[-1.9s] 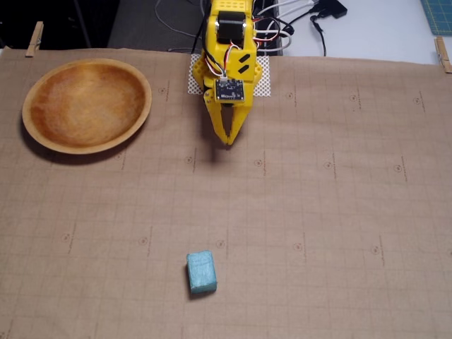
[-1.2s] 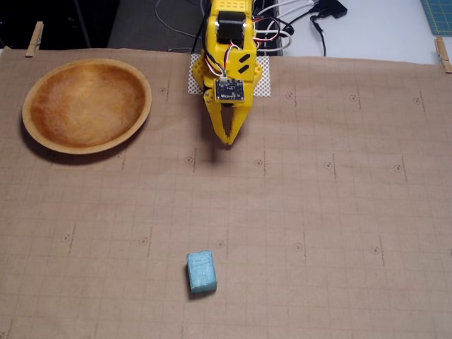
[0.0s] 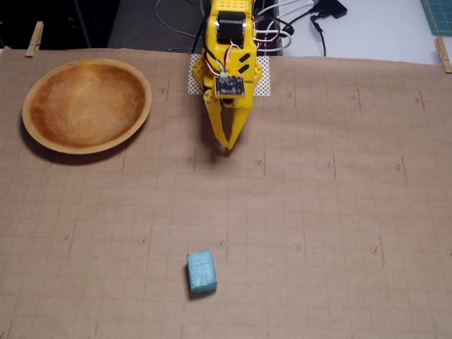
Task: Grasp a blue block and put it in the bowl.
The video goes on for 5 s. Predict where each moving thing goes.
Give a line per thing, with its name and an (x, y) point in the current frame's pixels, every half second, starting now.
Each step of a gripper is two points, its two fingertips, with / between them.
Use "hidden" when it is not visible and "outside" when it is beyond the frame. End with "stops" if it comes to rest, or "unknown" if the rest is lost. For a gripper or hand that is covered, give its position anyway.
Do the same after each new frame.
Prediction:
gripper: (228, 149)/(228, 149) (233, 152)/(233, 152) (228, 124)/(228, 124) (228, 148)/(228, 148) (225, 191)/(225, 191) (221, 209)/(221, 209) (214, 210)/(157, 204) (223, 212)/(148, 208) (228, 240)/(153, 238) (233, 261)/(157, 259) (233, 272)/(156, 270)

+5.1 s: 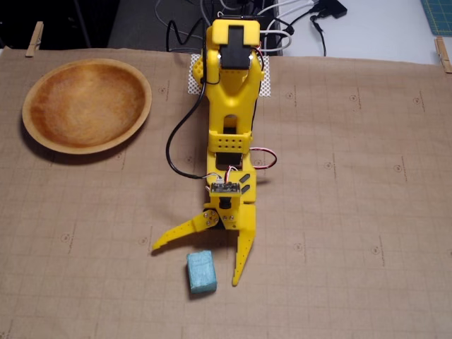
blue block: (202, 272) (202, 272) (214, 283) (216, 283) (211, 274) (181, 234) (150, 194) (115, 165) (67, 173) (43, 155) (39, 137)
gripper: (233, 272)/(156, 271) (227, 286)/(178, 284) (227, 288)/(200, 287) (226, 288)/(207, 287) (226, 285)/(210, 285) (230, 257)/(212, 257) (180, 191)/(161, 186) (126, 176)/(109, 169) (88, 189)/(73, 180) (52, 167)/(41, 156) (47, 148)/(40, 137)

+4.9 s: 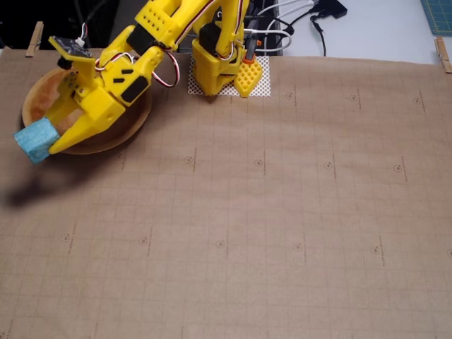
blue block: (37, 140) (44, 127) (55, 117) (68, 108) (71, 113) (74, 121) (84, 121) stops
gripper: (47, 152)/(39, 141) (52, 138)/(45, 127) (58, 128)/(53, 117) (74, 118)/(70, 107) (78, 117)/(72, 106) (84, 134)/(77, 123) (91, 136)/(67, 104) (77, 130)/(50, 94) (95, 118)/(63, 86) (180, 122)/(173, 120) (224, 141)/(224, 141)

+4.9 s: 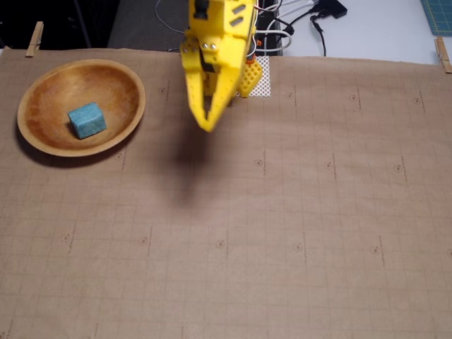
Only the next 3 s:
gripper: (208, 133)/(208, 133) (234, 159)/(234, 159) (232, 157)/(232, 157) (231, 145)/(231, 145) stops

